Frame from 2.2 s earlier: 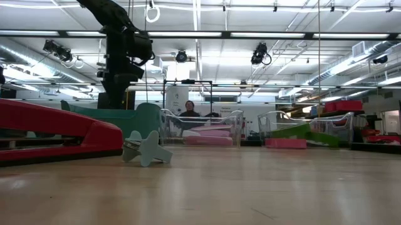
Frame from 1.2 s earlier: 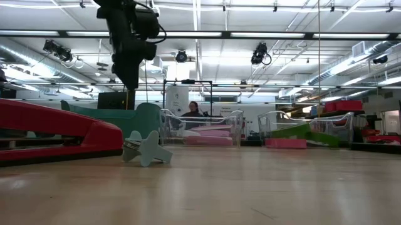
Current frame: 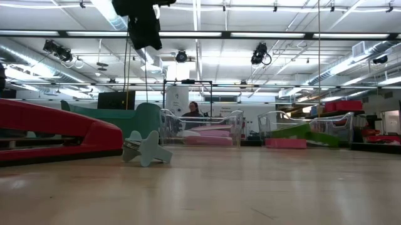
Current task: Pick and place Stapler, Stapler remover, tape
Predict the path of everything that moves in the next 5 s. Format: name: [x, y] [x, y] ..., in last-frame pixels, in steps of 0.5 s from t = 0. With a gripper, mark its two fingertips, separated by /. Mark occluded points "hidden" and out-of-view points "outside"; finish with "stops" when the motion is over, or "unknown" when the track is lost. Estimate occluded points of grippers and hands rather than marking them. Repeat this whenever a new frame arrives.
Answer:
pale blue staple remover: [147, 149] [147, 149] [147, 149] [147, 149] [145, 149] [145, 149] [144, 149] [144, 149] [144, 149] [146, 142] [152, 126]
robot's left gripper: [158, 46]/[152, 24] [157, 34]/[154, 8] [159, 48]/[157, 25] [148, 101]/[147, 88] [134, 141]/[134, 136] [128, 143]/[128, 138] [131, 141]/[131, 139] [138, 138]/[139, 134] [132, 138]/[132, 134] [133, 136]/[133, 135] [135, 132]/[135, 132]

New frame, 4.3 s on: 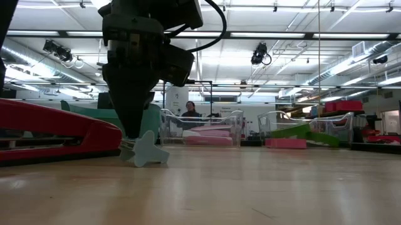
pale blue staple remover: [144, 149] [150, 133] [155, 116] [164, 89] [144, 85] [134, 89] [128, 92] [126, 92] [124, 92] [132, 94] [129, 103]
robot's left gripper: [132, 137]/[132, 135] [133, 135]/[133, 135] [142, 113]/[142, 113] [160, 81]/[160, 81] [136, 76]/[136, 76] [130, 84]/[130, 84] [124, 84]/[124, 84] [115, 86]/[115, 86] [122, 85]/[122, 85] [130, 89]/[131, 89] [129, 92]/[130, 92]

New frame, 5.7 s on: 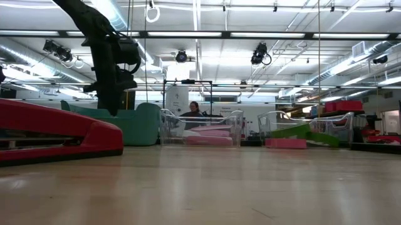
robot's left gripper: [115, 115]/[115, 115] [117, 106]/[118, 106] [116, 105]/[118, 106] [117, 101]/[126, 102] [134, 84]/[140, 80] [141, 60]/[143, 50] [132, 37]/[127, 18] [109, 25]/outside [87, 56]/[83, 37] [67, 75]/[77, 53] [59, 106]/[79, 90]

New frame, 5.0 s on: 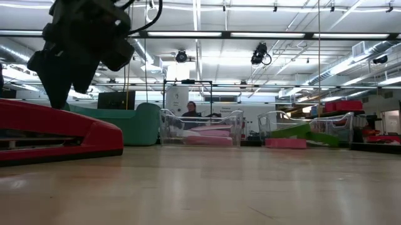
red stapler: [55, 133] [55, 133] [55, 133] [54, 133] [70, 102] [150, 63] [182, 60] [184, 66] [192, 65] [196, 68] [199, 93]
robot's left gripper: [59, 106]/[79, 90] [43, 140]/[62, 135] [43, 145]/[56, 143] [44, 144]/[54, 142] [76, 115]/[82, 111] [149, 72]/[156, 64] [180, 64]/[186, 57] [184, 69]/[189, 64] [192, 67]/[196, 63] [196, 68]/[200, 65] [201, 94]/[202, 92]

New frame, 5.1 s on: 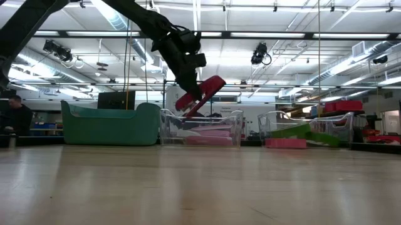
red stapler: [200, 97] [198, 115] [198, 121] [200, 136] stops
robot's left gripper: [201, 97]/[201, 96] [199, 113]/[198, 113] [197, 122]/[196, 122] [198, 121]/[197, 122] [199, 105]/[199, 106] [202, 83]/[203, 81] [207, 73]/[207, 73] [209, 23]/[209, 23] outside [204, 5]/[204, 5] [177, 17]/[177, 17]

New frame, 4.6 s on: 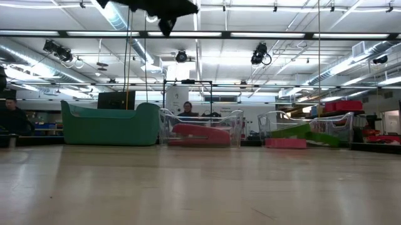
robot's left gripper: [198, 7]/[198, 7] [173, 19]/[173, 19] [129, 31]/[129, 31] [111, 26]/[111, 26] [100, 36]/[100, 36] [93, 49]/[93, 49] [95, 48]/[95, 48] [97, 48]/[96, 48] [97, 45]/[96, 45] stops

